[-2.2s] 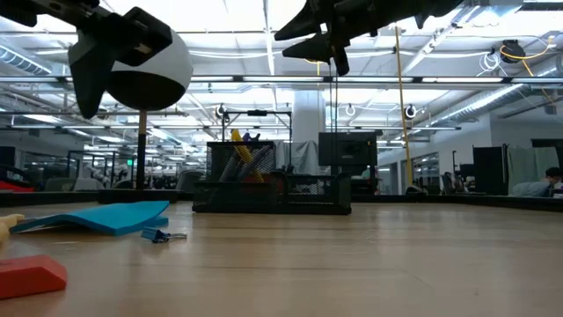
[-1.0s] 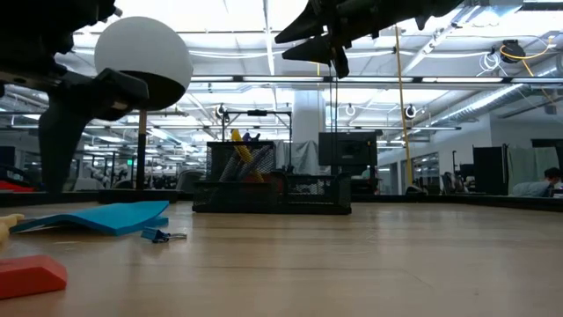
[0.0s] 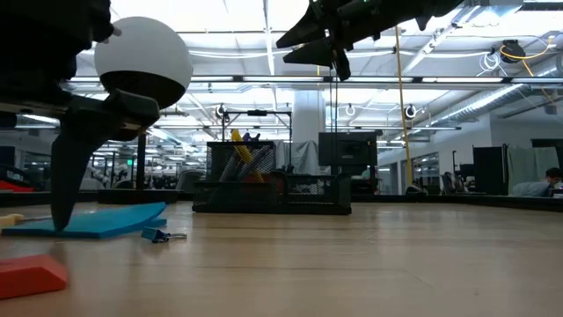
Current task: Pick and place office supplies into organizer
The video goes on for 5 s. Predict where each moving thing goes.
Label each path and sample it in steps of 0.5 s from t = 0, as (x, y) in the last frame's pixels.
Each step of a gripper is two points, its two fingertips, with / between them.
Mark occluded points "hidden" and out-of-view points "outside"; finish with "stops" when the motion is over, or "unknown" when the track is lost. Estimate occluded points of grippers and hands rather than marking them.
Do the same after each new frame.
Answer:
blue paper notepad: (91, 222) (87, 222) (75, 225) (58, 231) (56, 231) (58, 230) (70, 227) stops
robot's left gripper: (60, 221)/outside (52, 221)/outside (11, 225)/outside outside outside outside (3, 214)/outside outside outside outside outside
robot's right gripper: (278, 46)/(284, 59) (279, 50)/(285, 63) (279, 50)/(285, 63) (279, 51)/(285, 63) (279, 51)/(285, 63) (279, 50)/(285, 62) (279, 49)/(285, 61) (279, 50)/(285, 62) (281, 55)/(287, 67) stops

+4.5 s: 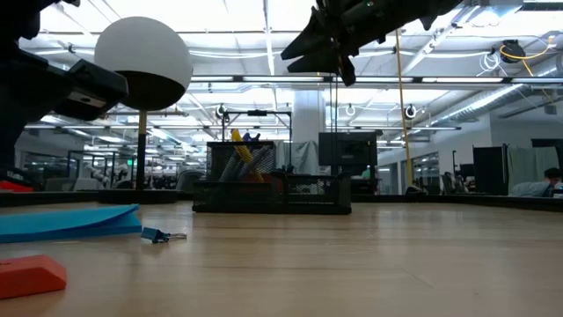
yellow scissors: hidden hidden hidden hidden hidden hidden hidden hidden (14, 192) (21, 133) (67, 48)
robot's left gripper: outside outside outside outside outside outside outside outside (35, 179)/(28, 179) (64, 140)/(58, 141) (139, 34)/(136, 33)

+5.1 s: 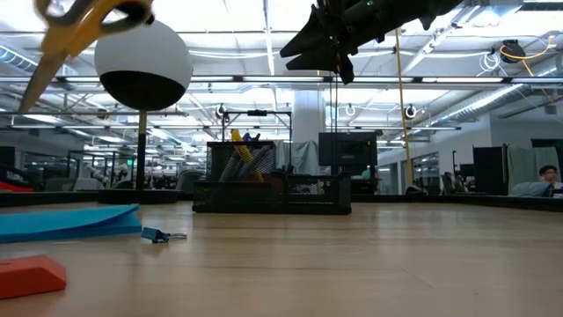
yellow scissors: (75, 35) (155, 21) (208, 28) (232, 32) (245, 31) (241, 60) (230, 85) (226, 94) (227, 98) (234, 102) (232, 108)
robot's left gripper: (147, 24)/(144, 23) outside (239, 13)/(239, 12) (247, 17)/(248, 16) (252, 16)/(253, 15) (246, 43)/(247, 42) (233, 66)/(234, 66) (229, 79)/(229, 78) (236, 84)/(236, 83) (242, 82)/(242, 81) (244, 91)/(244, 91)

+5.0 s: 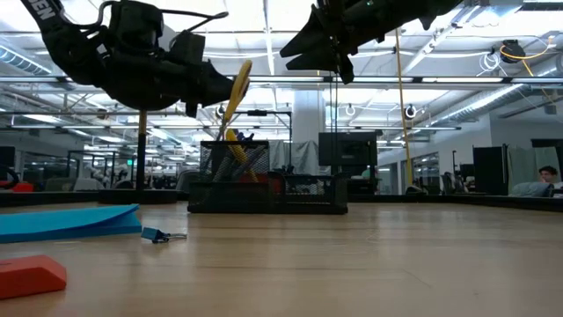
yellow scissors: (232, 108) (233, 110) (236, 115) (242, 125) (248, 135) (252, 141) stops
robot's left gripper: (244, 92)/(244, 91) (243, 92)/(243, 92) (247, 95)/(248, 94) (247, 105)/(249, 100) (247, 106)/(249, 100) (249, 92)/(249, 81) (242, 49)/(239, 36) (222, 42)/(218, 27) (200, 28)/(196, 12) (193, 14)/outside (186, 12)/outside
robot's right gripper: (281, 55)/(287, 66) (281, 55)/(287, 66) (281, 55)/(287, 66) (281, 55)/(287, 66) (281, 55)/(287, 66) (281, 55)/(287, 66) (281, 55)/(287, 66) (281, 44)/(282, 54) (281, 42)/(281, 51) (269, 3)/(271, 21) outside/(268, 3)

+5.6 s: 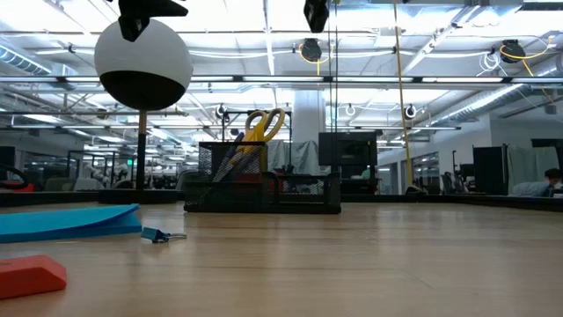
robot's right gripper: outside outside outside/(228, 20) (242, 40)/(237, 57) (241, 45)/(236, 60) (221, 71)/(211, 87) (214, 106)/(198, 117) (194, 123)/(185, 128) (198, 181)/(181, 181) (153, 163)/(137, 161) (154, 211)/(135, 204)

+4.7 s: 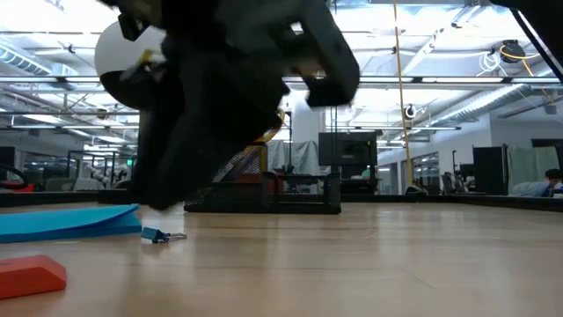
blue binder clip: (161, 235) (161, 235) (161, 235) (161, 235) (162, 235) (165, 234) (174, 231) (184, 227) (191, 192) (201, 168) (212, 169)
robot's right gripper: (155, 195)/(137, 190) (147, 207)/(129, 200) (147, 225)/(129, 217) (157, 248)/(138, 240) (190, 253)/(170, 248) (183, 252)/(169, 248) (178, 248)/(170, 246) (178, 243)/(174, 242) (188, 189)/(185, 190) (199, 164)/(198, 164) (214, 170)/(215, 169)

